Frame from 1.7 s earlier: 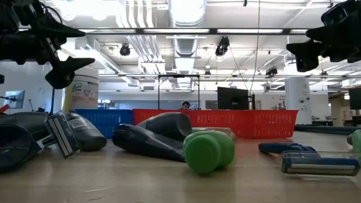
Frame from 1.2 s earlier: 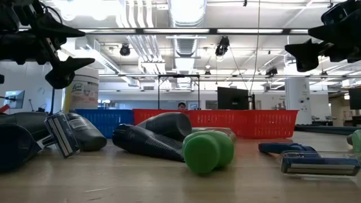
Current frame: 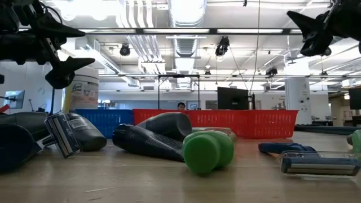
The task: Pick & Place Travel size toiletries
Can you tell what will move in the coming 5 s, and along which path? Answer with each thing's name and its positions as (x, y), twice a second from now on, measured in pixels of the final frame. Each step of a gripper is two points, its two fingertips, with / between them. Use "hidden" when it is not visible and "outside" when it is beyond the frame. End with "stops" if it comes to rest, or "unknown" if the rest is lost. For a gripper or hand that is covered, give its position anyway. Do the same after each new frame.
dark grey bottle: (358, 139) (358, 139) (358, 139) (358, 139) (355, 135) (330, 88) (283, 50) (227, 33) (189, 17) (182, 10) (182, 7)
robot's left gripper: (92, 65)/(84, 41) (92, 65)/(84, 41) (92, 65)/(84, 41) (92, 65)/(84, 41) (92, 65)/(85, 41) (92, 65)/(85, 41) (92, 63)/(92, 42) (99, 46)/(97, 20) (126, 27)/(116, 14) (154, 6)/(140, 9) (174, 4)/(160, 6)
robot's right gripper: outside/(286, 14) (293, 34)/(324, 64) (352, 80)/outside outside outside outside (267, 33)/(277, 57) (205, 12)/(211, 39) outside/(186, 27) outside/(181, 19) outside/(180, 19)

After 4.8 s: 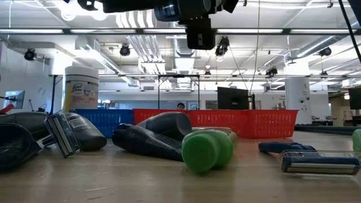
dark grey bottle: (183, 8) (182, 6) (181, 7) (174, 19) (134, 60) (107, 97) (112, 114) hidden hidden hidden hidden
dark grey bottle: (23, 126) (23, 126) (23, 126) (23, 126) (23, 126) (23, 126) (23, 126) (23, 126) (23, 123) (24, 104) (104, 51)
robot's left gripper: (167, 3)/(152, 4) (182, 7)/(170, 8) (183, 6)/(175, 7) (174, 18)/(166, 19) (125, 67)/(121, 71) (106, 96)/(106, 100) (107, 103)/(114, 108) (28, 91)/outside (15, 141)/outside (22, 117)/(23, 112) (128, 60)/(116, 64)
robot's right gripper: outside/(181, 19) outside/(180, 18) outside/(180, 21) outside/(179, 32) (189, 9)/(195, 38) (195, 31)/(210, 46) (196, 33)/(211, 47) (196, 31)/(212, 47) (198, 40)/(215, 54) (210, 39)/(221, 52) (220, 42)/(227, 53)

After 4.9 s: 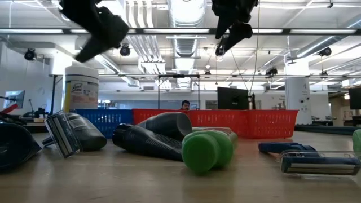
dark grey bottle: (100, 42) (120, 88) (110, 103) hidden hidden hidden hidden hidden hidden hidden hidden
dark grey bottle: (81, 133) (81, 133) (81, 133) (81, 133) (81, 133) (78, 126) (92, 96) (103, 85) (103, 95) (103, 106) (103, 110)
blue razor with clear cap: (59, 136) (59, 136) (59, 136) (59, 136) (59, 136) (61, 141) (63, 144) stops
robot's left gripper: (121, 48)/(112, 45) (129, 90)/(113, 94) (127, 108)/(106, 113) (116, 76)/(99, 79) (98, 99)/(59, 103) (91, 138)/(54, 145) (102, 77)/(115, 70) (101, 106)/(119, 97) (129, 79)/(143, 64) (139, 103)/(114, 103) (97, 71)/(78, 65)
robot's right gripper: (218, 39)/(226, 51) (223, 45)/(231, 55) (223, 45)/(233, 56) (223, 45)/(233, 56) (222, 45)/(232, 56) (224, 46)/(233, 57) (225, 51)/(234, 60) (220, 50)/(229, 60) (223, 47)/(231, 59) (230, 45)/(238, 60) (209, 30)/(223, 58)

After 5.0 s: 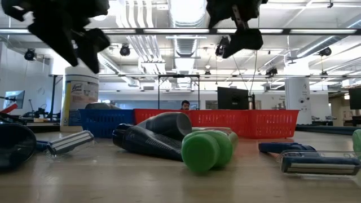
dark grey bottle: (164, 127) (164, 127) (164, 127) (165, 127) (167, 113) (164, 73) (148, 83) (119, 97) (122, 104) (125, 106) (125, 106)
robot's left gripper: (97, 71)/(78, 65) (100, 78)/(76, 77) (165, 102)/(146, 102) (173, 128)/(152, 132) (171, 145)/(158, 149) (167, 66)/(180, 56) (143, 84)/(156, 79) (119, 104)/(134, 100) (120, 102)/(140, 97) (114, 66)/(108, 53) (30, 105)/outside
robot's right gripper: (209, 30)/(223, 58) (207, 26)/(229, 55) (224, 17)/(246, 41) (230, 18)/(246, 43) (235, 22)/(250, 45) (233, 24)/(250, 43) (234, 18)/(252, 36) (234, 21)/(251, 37) (234, 21)/(251, 37) (237, 24)/(254, 39) (241, 27)/(257, 48)

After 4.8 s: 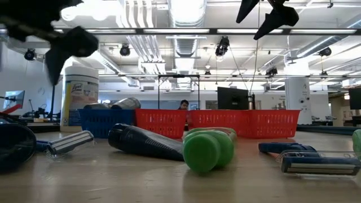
green bottle: (359, 143) (359, 143) (357, 142) (353, 142) (351, 143) (336, 102) (301, 83) (262, 96) hidden hidden hidden
robot's left gripper: (56, 83)/outside (28, 111)/outside (37, 112)/outside (32, 106)/outside (33, 105)/outside (38, 104)/outside (48, 102)/(3, 105) stops
robot's right gripper: (238, 24)/(254, 39) (326, 55)/(325, 80) outside outside outside outside (277, 77)/(289, 82) (261, 108)/(277, 113) (252, 58)/(253, 75) (240, 113)/(211, 110) (235, 146)/(204, 139)

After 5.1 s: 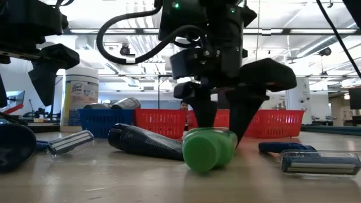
green bottle: (208, 135) (234, 85) hidden hidden hidden hidden hidden hidden hidden hidden hidden
green bottle: (209, 151) (209, 151) (209, 151) (209, 151) (209, 151) (209, 151) (209, 151) (244, 151) (263, 61) (266, 94) hidden
blue razor with clear cap: (310, 159) (310, 159) (310, 159) (310, 159) (310, 159) (310, 159) (310, 159) (311, 159) (319, 156) stops
robot's left gripper: (48, 103)/(5, 104) (48, 103)/(5, 104) (49, 102)/(5, 104) (53, 101)/(12, 104) (54, 101)/(11, 105) (43, 99)/outside (48, 83)/(7, 83) (51, 81)/(11, 82) (62, 78)/(28, 79) (72, 76)/(44, 75) (74, 76)/(47, 76)
robot's right gripper: (234, 146)/(207, 142) (238, 86)/(231, 89) (247, 94)/(257, 99) (246, 87)/(263, 94) (254, 75)/(265, 93) (221, 58)/(253, 79) (184, 120)/(246, 134) (208, 147)/(248, 153) (255, 62)/(267, 63) (257, 98)/(269, 99) (253, 70)/(278, 80)

